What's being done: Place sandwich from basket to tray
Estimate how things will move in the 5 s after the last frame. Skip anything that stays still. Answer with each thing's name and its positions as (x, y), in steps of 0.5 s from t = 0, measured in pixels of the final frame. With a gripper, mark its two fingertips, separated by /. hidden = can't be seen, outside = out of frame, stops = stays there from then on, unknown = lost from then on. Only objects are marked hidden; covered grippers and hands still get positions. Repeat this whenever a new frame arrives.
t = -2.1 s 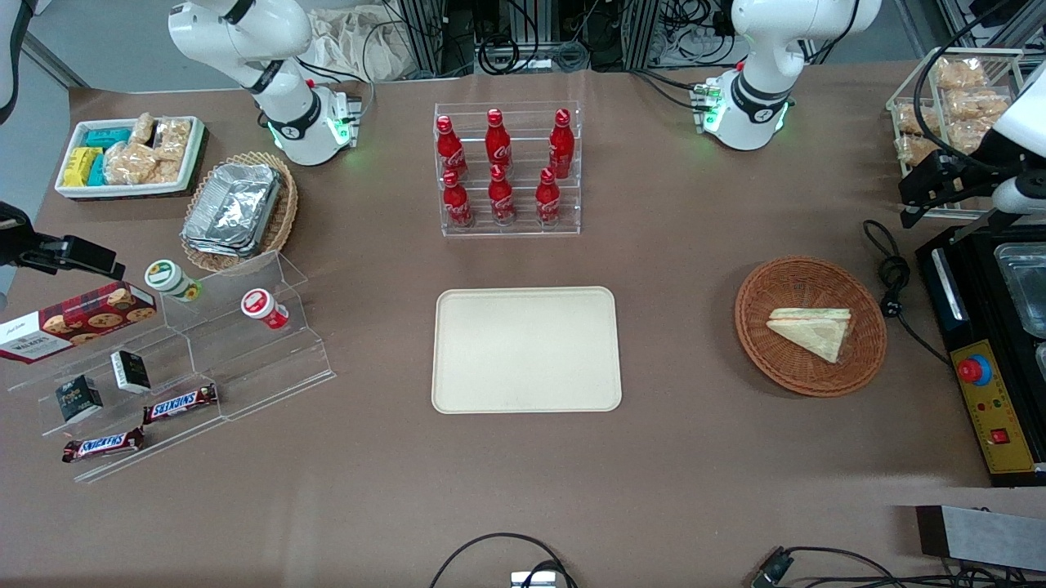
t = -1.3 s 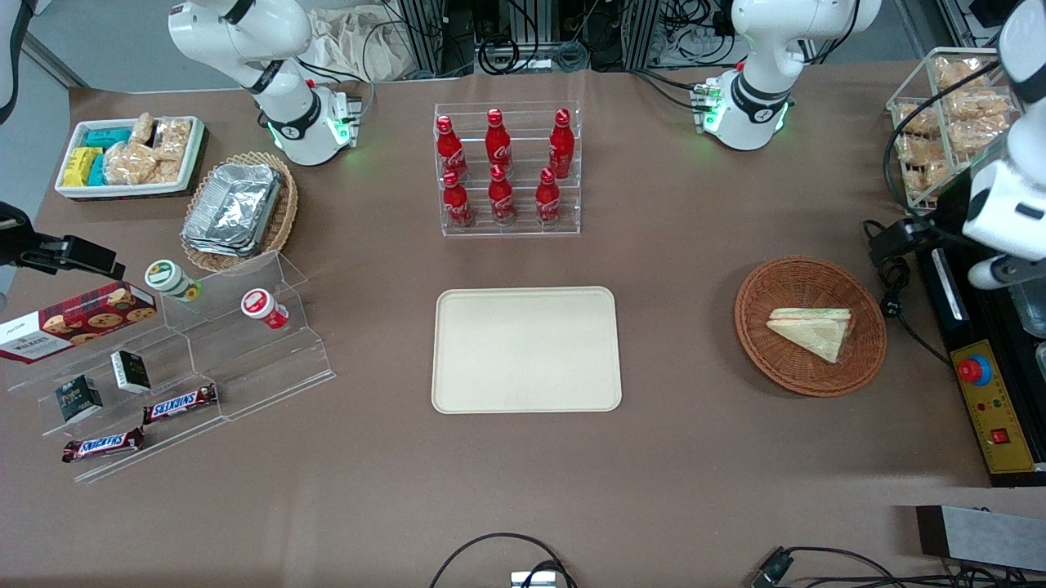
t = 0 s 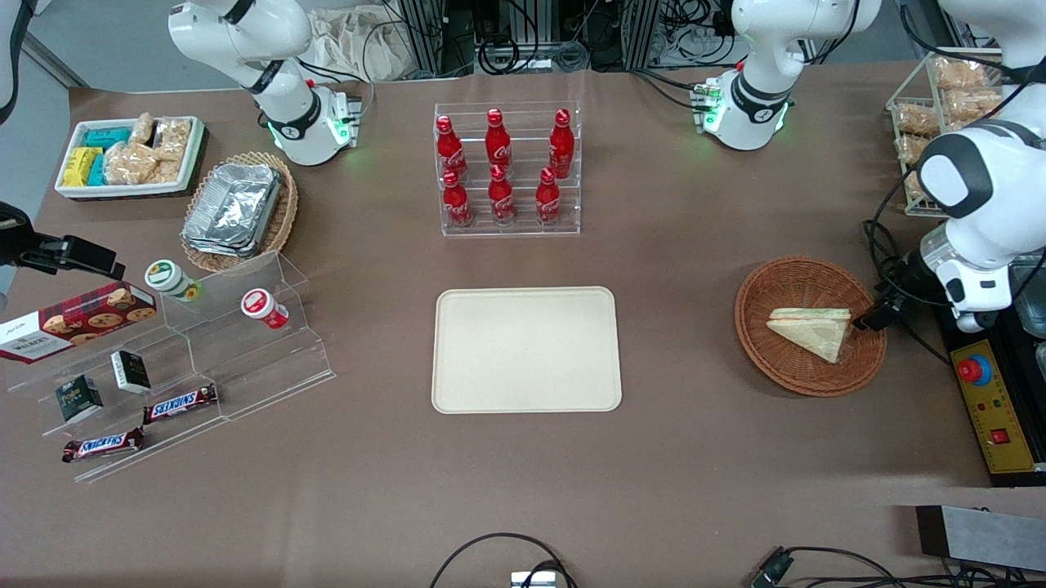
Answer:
triangular sandwich: (816, 330) (816, 330) (816, 330) (813, 331) (810, 333) (809, 316) (783, 294) (718, 297) (658, 313) (616, 325) (596, 330)
gripper: (857, 325)/(877, 292) (832, 339)/(846, 305) (817, 346)/(830, 312) (813, 346)/(824, 317) (812, 338)/(816, 329) (810, 322)/(815, 315) (783, 295)/(790, 291) (718, 292)/(726, 290) (656, 298)/(665, 298) (611, 312)/(620, 312) (588, 327)/(596, 327)

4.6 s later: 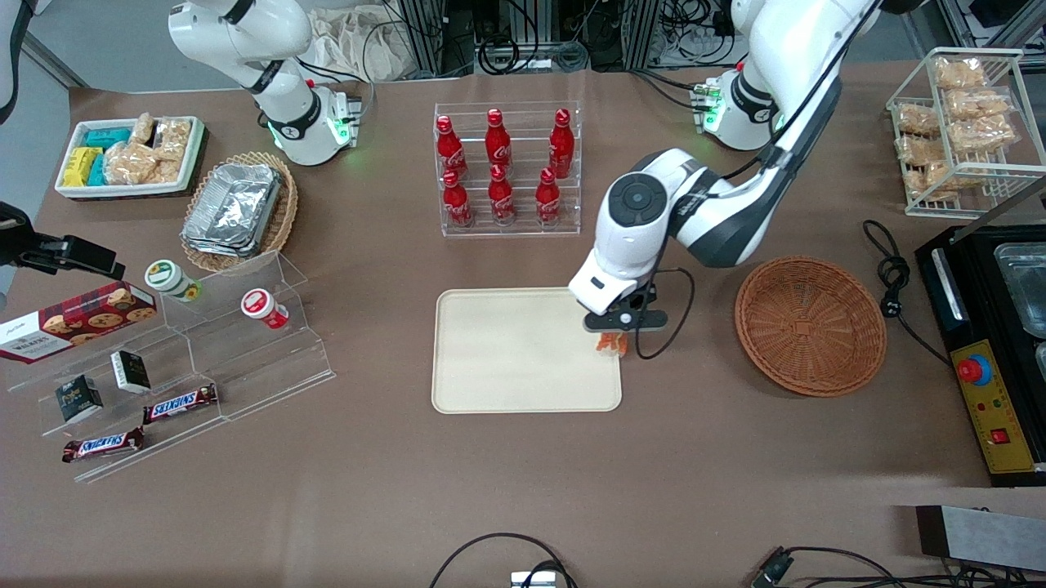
triangular sandwich: (611, 327) (594, 331) (577, 335) stops
gripper: (606, 314)/(615, 313) (588, 329)/(596, 328) (571, 331)/(579, 330) (570, 334)/(578, 333) (571, 334)/(580, 334) (556, 334)/(591, 332) (555, 335)/(599, 333) (577, 351)/(625, 345) (648, 377)/(701, 357) (718, 371)/(776, 354) (832, 333)/(899, 326)

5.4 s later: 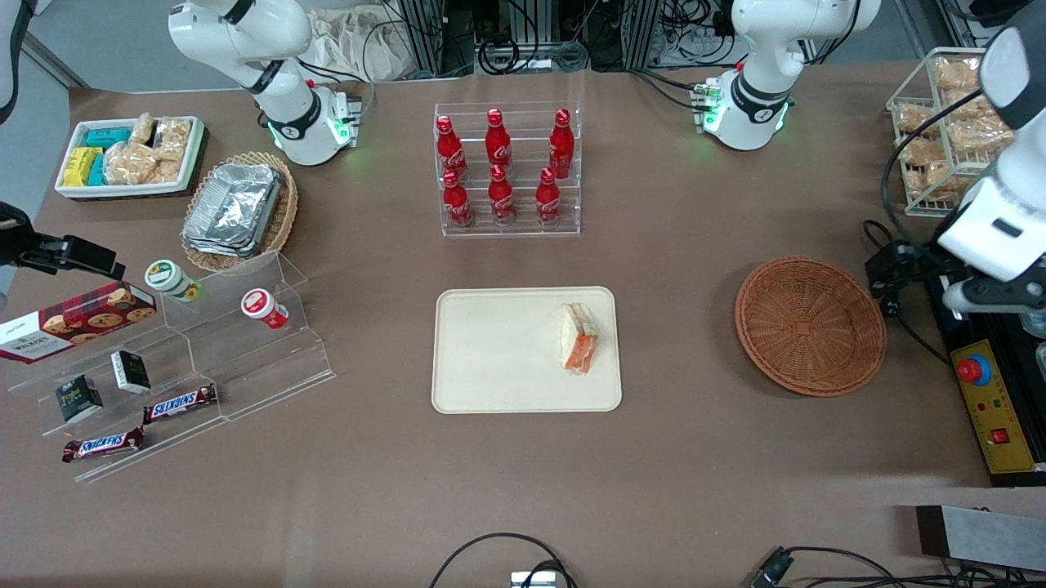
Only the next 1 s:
gripper: (872, 295)/(944, 294) (906, 234)/(984, 234) (900, 218)/(976, 219)

